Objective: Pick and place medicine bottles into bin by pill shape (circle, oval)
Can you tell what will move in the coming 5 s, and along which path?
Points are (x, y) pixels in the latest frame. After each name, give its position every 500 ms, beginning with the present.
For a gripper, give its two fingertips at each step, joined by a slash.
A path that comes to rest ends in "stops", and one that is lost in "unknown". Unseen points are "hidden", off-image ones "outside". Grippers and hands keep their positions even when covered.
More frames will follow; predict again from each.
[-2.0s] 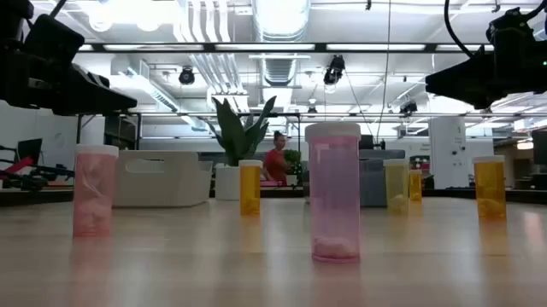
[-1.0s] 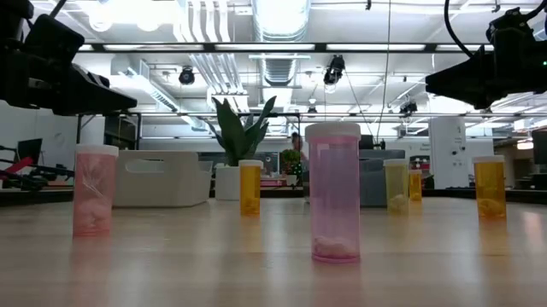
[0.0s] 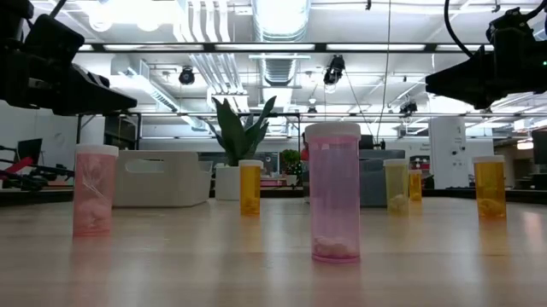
robot's left gripper: (132, 115)/(132, 115) (132, 115)/(132, 115) (136, 95)/(136, 95) (140, 54)/(140, 54) (146, 15)/(146, 15) outside outside (40, 10)/(40, 10) (90, 67)/(84, 61) (124, 119)/(102, 111) (115, 144)/(90, 139)
robot's right gripper: (428, 97)/(428, 101) (428, 97)/(428, 101) (428, 97)/(428, 101) (427, 94)/(428, 99) (426, 65)/(427, 73) outside outside outside outside outside outside

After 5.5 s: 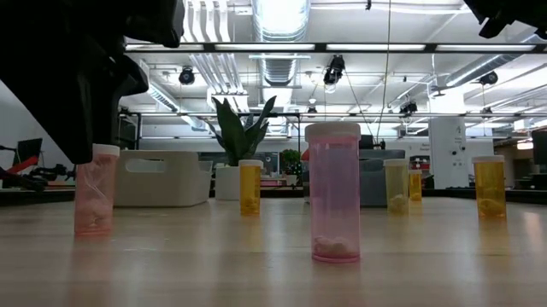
pink pill bottle: (96, 190) (94, 168) (169, 88) (163, 148) hidden hidden hidden hidden hidden hidden hidden
robot's left gripper: (104, 156)/(90, 154) (108, 129)/(97, 126) (166, 76)/(167, 74) (162, 133)/(166, 133) (156, 167)/(159, 169) (159, 166)/(163, 169) (161, 163)/(165, 166) (180, 130)/(183, 131) (241, 30)/(240, 27) (228, 9)/(224, 9) outside
robot's right gripper: outside outside outside outside outside outside outside outside outside/(427, 0) outside (345, 39)/(345, 51)

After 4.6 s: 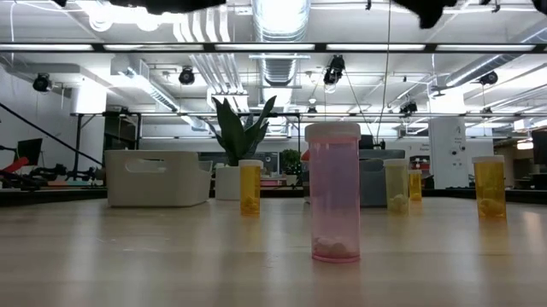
amber pill bottle: (250, 188) (250, 188) (250, 188) (250, 188) (250, 188) (250, 188) (250, 186) (235, 162) (210, 122) (195, 98) (187, 85)
robot's right gripper: outside/(369, 5) (335, 42)/(336, 53) (297, 85)/(299, 90) (265, 144)/(266, 145) (245, 163)/(247, 162) (241, 174)/(244, 172) (242, 173)/(243, 172) (230, 152)/(232, 152) (207, 111)/(211, 113) (187, 69)/(192, 72) (182, 59)/(187, 62)

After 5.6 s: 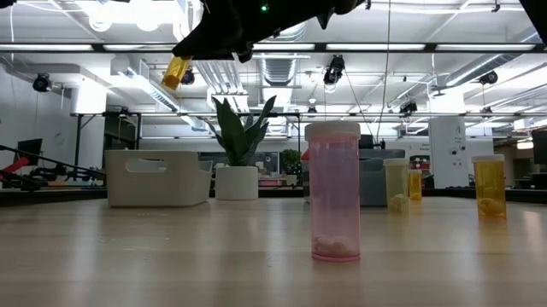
amber pill bottle: (178, 68) (168, 89) (165, 110) (172, 132) (176, 150) (167, 153) hidden hidden hidden hidden hidden
robot's right gripper: (179, 52)/(184, 55) (164, 67)/(169, 69) (170, 105)/(173, 107) (180, 122)/(184, 123) (177, 134)/(181, 134) (169, 142)/(174, 142) (175, 156)/(179, 156) (175, 160)/(179, 160) (173, 154)/(180, 154) (196, 92)/(200, 99) (258, 34)/(258, 49)

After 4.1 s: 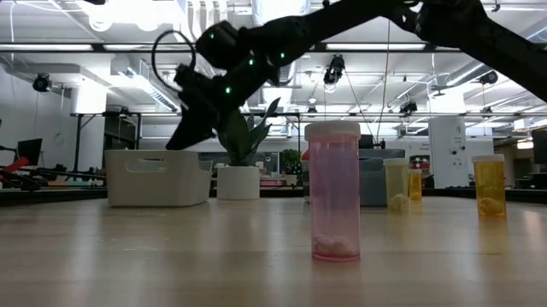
robot's left gripper: outside outside outside outside outside outside (278, 11)/(278, 3) (278, 10)/(278, 2) (277, 11)/(277, 5) (259, 30)/(259, 27) (233, 24)/(233, 20)
robot's right gripper: (173, 145)/(179, 145) (207, 79)/(210, 87) (277, 35)/(276, 50) (329, 23)/(322, 40) (359, 3)/(348, 18) (356, 20)/(351, 32) (377, 102)/(383, 109) (455, 126)/(466, 128) (474, 143)/(486, 143) (476, 155)/(491, 153) (478, 168)/(493, 163)

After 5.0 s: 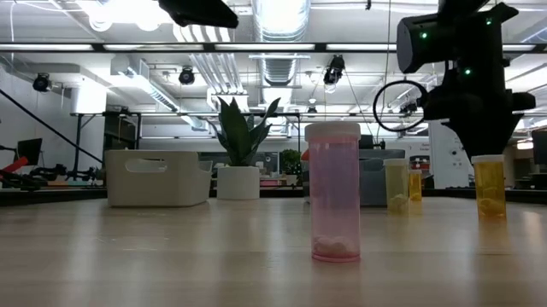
clear bottle with red pills: hidden hidden (485, 187) (461, 151) (392, 114) hidden hidden hidden hidden hidden hidden
robot's left gripper: (233, 24)/(233, 20) (207, 0)/outside outside outside stops
robot's right gripper: (478, 168)/(493, 163) (476, 180)/(491, 175) (479, 179)/(486, 177) (469, 157)/(476, 155) (386, 104)/(392, 106) (338, 135)/(342, 135) (328, 158)/(331, 157) (329, 174)/(332, 173) (328, 176)/(334, 174) (334, 153)/(337, 153) (334, 162)/(334, 162)

